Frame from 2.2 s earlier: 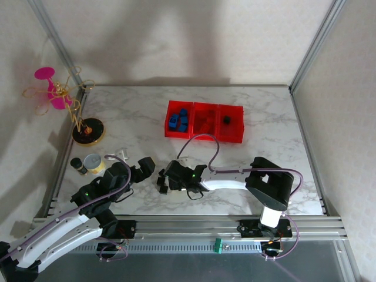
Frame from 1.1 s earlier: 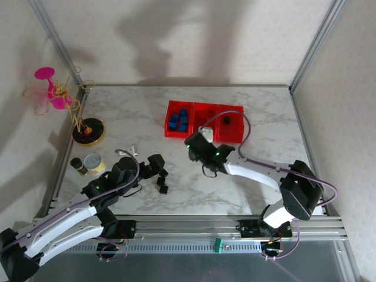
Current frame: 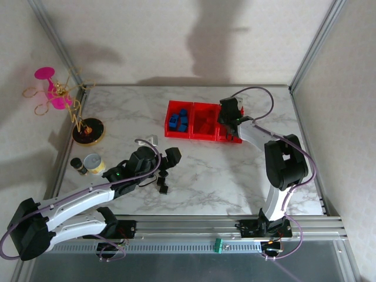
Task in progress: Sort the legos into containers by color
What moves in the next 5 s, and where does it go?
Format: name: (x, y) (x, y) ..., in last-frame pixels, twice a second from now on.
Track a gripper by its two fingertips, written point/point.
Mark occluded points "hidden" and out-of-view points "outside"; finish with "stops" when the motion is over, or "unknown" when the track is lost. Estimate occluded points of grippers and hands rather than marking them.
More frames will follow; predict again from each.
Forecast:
robot's left gripper: (161, 155)/(178, 150) (153, 153)/(170, 148) (141, 164)/(158, 157) (131, 167)/(148, 159) (125, 170)/(143, 161) (127, 170)/(144, 162) stops
robot's right gripper: (224, 115)/(234, 118) (201, 124)/(214, 125) (173, 155)/(186, 155) (157, 169)/(171, 168) (156, 170)/(169, 168) (163, 172)/(173, 169) (164, 172)/(172, 170) (164, 173)/(172, 171) (173, 174)/(180, 173) (171, 178)/(182, 174) (175, 180)/(182, 177)

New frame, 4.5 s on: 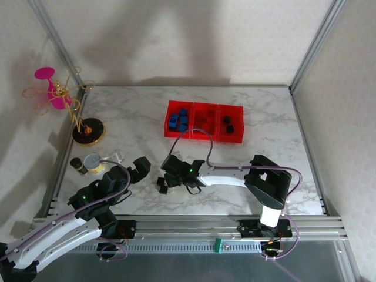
robot's left gripper: (129, 168)/(145, 159) (128, 168)/(145, 159) (136, 165)/(153, 157) (152, 155)/(170, 149) (155, 153)/(174, 148) (152, 151)/(170, 146) (140, 161)/(157, 154) (129, 166)/(145, 157) (126, 167)/(142, 157) (127, 168)/(143, 158) (133, 165)/(150, 157)
robot's right gripper: (171, 179)/(182, 174) (175, 180)/(182, 177) (185, 159)/(191, 158) (223, 129)/(229, 131) (227, 117)/(235, 120) (213, 120)/(224, 122) (182, 151)/(196, 150) (161, 177)/(175, 173) (157, 181)/(168, 178) (164, 180)/(170, 178) (181, 156)/(188, 155)

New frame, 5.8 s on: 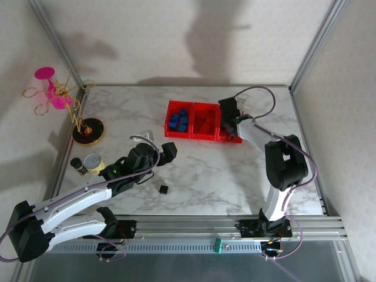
black lego brick: (163, 189) (163, 189) (163, 189) (163, 189) hidden hidden hidden hidden hidden hidden (231, 124)
robot's left gripper: (154, 149)/(172, 145) (155, 147)/(174, 142) (147, 149)/(164, 144) (131, 162)/(148, 154) (125, 166)/(142, 157) (126, 166)/(142, 157) (128, 166)/(145, 157) (143, 156)/(161, 149) (149, 149)/(168, 143) (116, 131)/(137, 122) (99, 144)/(119, 136)
robot's right gripper: (230, 118)/(236, 119) (227, 113)/(237, 115) (198, 126)/(212, 128) (167, 174)/(182, 172) (158, 188)/(173, 185) (167, 188)/(174, 187) (174, 174)/(180, 173) (220, 128)/(226, 130) (228, 115)/(239, 118) (244, 115)/(265, 122) (261, 139)/(280, 146)

